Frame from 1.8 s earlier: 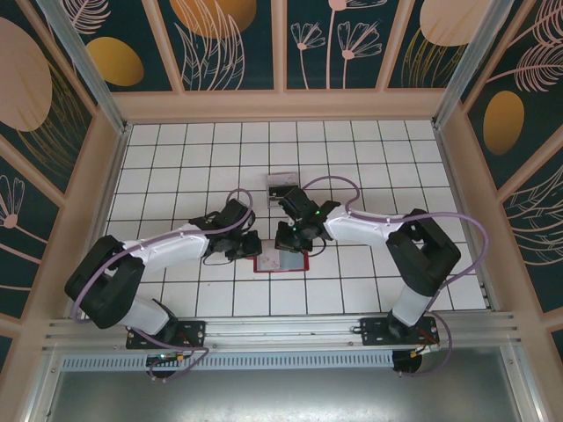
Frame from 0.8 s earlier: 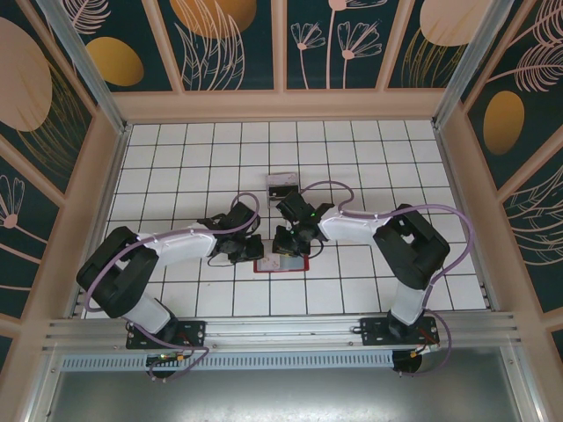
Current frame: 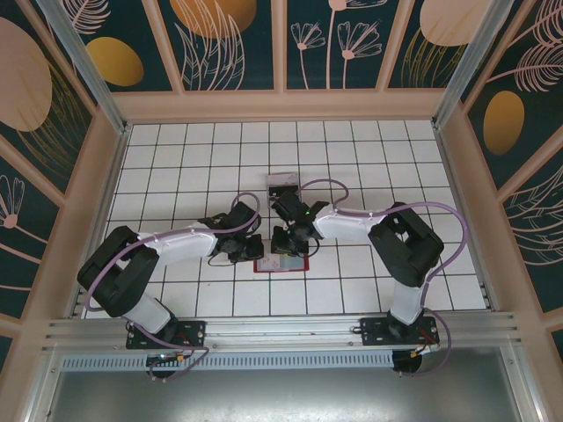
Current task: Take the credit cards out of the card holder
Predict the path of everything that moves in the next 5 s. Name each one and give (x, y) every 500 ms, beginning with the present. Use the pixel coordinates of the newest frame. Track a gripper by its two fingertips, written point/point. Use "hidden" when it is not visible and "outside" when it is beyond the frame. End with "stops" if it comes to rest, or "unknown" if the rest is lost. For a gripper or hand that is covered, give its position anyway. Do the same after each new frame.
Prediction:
pink floral card: (269, 255) (270, 255) (270, 255) (270, 255) (270, 255) (270, 255) (271, 255) (273, 254) (276, 253) (280, 252) (288, 250)
robot's right gripper: (272, 249)/(277, 250) (275, 249)/(280, 249) (274, 249)/(277, 250) (274, 249)/(277, 250) (274, 249)/(276, 250) (273, 249)/(275, 250) (274, 250)/(275, 250) (275, 247)/(275, 247) (278, 245)/(278, 246) (285, 245)/(285, 245) (290, 241)/(290, 241)

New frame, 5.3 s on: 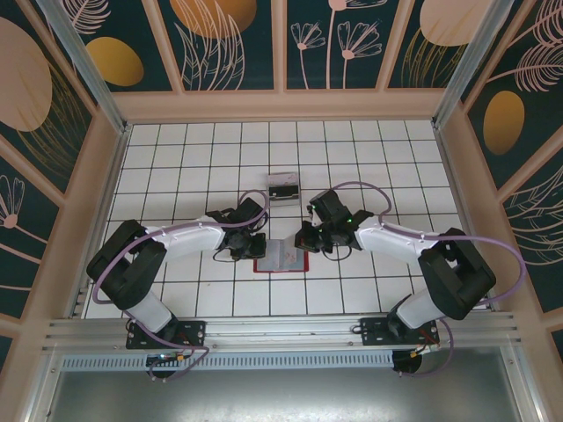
pink floral card: (293, 249) (297, 240) (302, 234) (305, 223) (301, 201) (294, 181) (287, 176) (285, 177) stops
robot's right gripper: (294, 241)/(294, 241) (296, 229)/(296, 229) (301, 228)/(301, 227) (300, 219)/(300, 218) (293, 190)/(293, 189) (287, 171)/(287, 171) (282, 169)/(282, 169) (280, 173)/(280, 173) (279, 179)/(279, 179) (277, 177)/(277, 174) (277, 172)/(276, 167)

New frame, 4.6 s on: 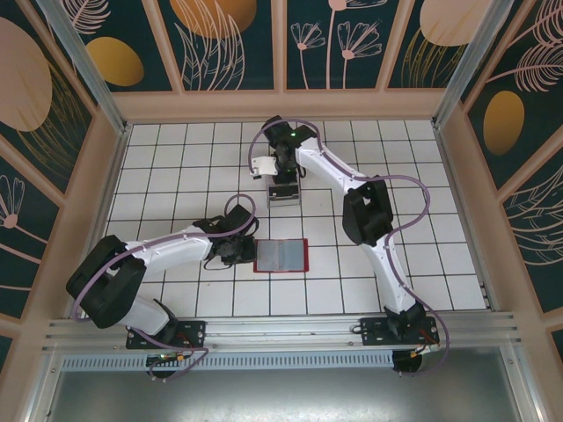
robot's left gripper: (253, 253)/(257, 253) (252, 254)/(256, 253) (252, 252)/(256, 251) (251, 246)/(255, 246) (250, 242)/(255, 242) (253, 236)/(257, 235) (237, 220)/(242, 219) (230, 219)/(236, 218) (226, 222)/(232, 221) stops
robot's right gripper: (277, 176)/(276, 173) (277, 171)/(276, 166) (277, 171)/(277, 165) (273, 157)/(276, 154) (274, 171)/(277, 171) (270, 199)/(273, 198) (266, 226)/(269, 227) (260, 242)/(263, 242) (253, 248)/(258, 248) (252, 251)/(259, 251) (255, 252)/(265, 251)

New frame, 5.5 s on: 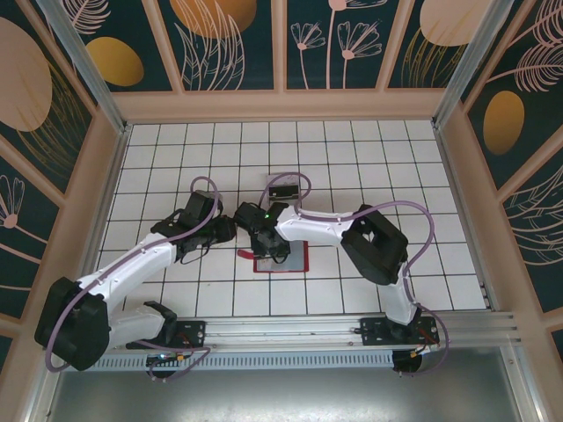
robot's left gripper: (230, 225)/(235, 224) (231, 225)/(237, 223) (235, 224)/(240, 223) (238, 222)/(244, 221) (245, 227)/(249, 226) (261, 241)/(263, 241) (262, 247)/(263, 247) stops
robot's right gripper: (259, 253)/(271, 251) (270, 251)/(284, 249) (278, 253)/(292, 250) (284, 254)/(298, 251) (294, 252)/(307, 251) (284, 247)/(292, 248) (277, 244)/(283, 246) (275, 249)/(281, 250) stops

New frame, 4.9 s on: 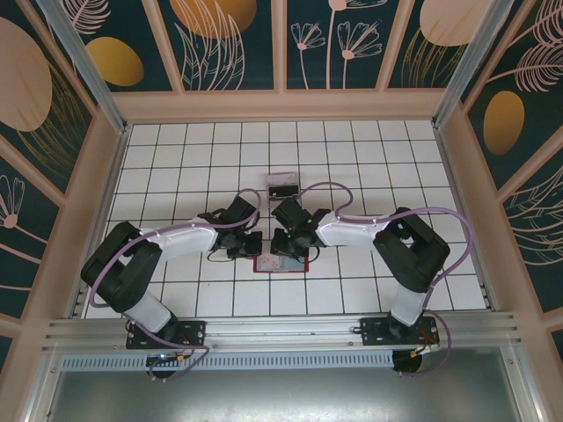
pink floral card: (269, 255) (269, 255) (269, 255) (271, 255) (272, 255) (272, 255) (273, 256) (273, 256) (274, 256) (278, 256) (282, 256)
robot's right gripper: (272, 249)/(278, 250) (266, 242)/(272, 243) (267, 244)/(273, 245) (271, 245)/(277, 246) (269, 241)/(275, 242) (271, 248)/(277, 249) (272, 250)/(279, 250) (273, 251)/(280, 252) (276, 251)/(279, 252) (280, 251)/(280, 251) (288, 250)/(289, 250)

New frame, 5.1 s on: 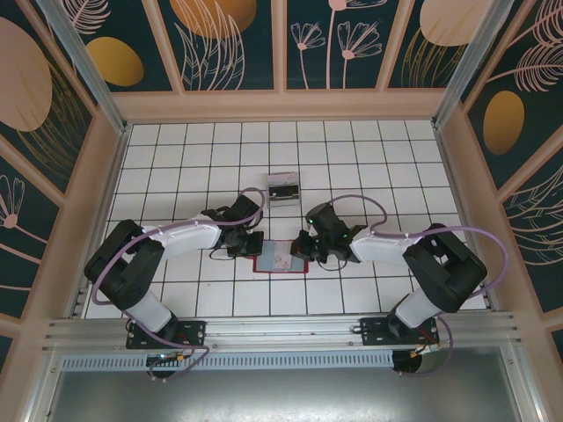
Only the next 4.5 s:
pink floral card: (283, 256) (291, 251) (296, 236) (301, 222) (303, 209) (296, 193) (290, 180) (287, 179) stops
robot's left gripper: (261, 248)/(261, 248) (261, 248)/(261, 248) (259, 247)/(261, 247) (257, 247)/(261, 247) (256, 247)/(259, 247) (253, 249)/(256, 249) (252, 250)/(255, 249) stops
robot's right gripper: (289, 249)/(290, 249) (292, 243)/(292, 243) (295, 227)/(296, 227) (299, 206)/(300, 206) (298, 197)/(298, 197) (292, 179)/(292, 179) (282, 170)/(282, 170) (279, 173)/(279, 173) (279, 178)/(279, 178) (279, 176)/(278, 172)

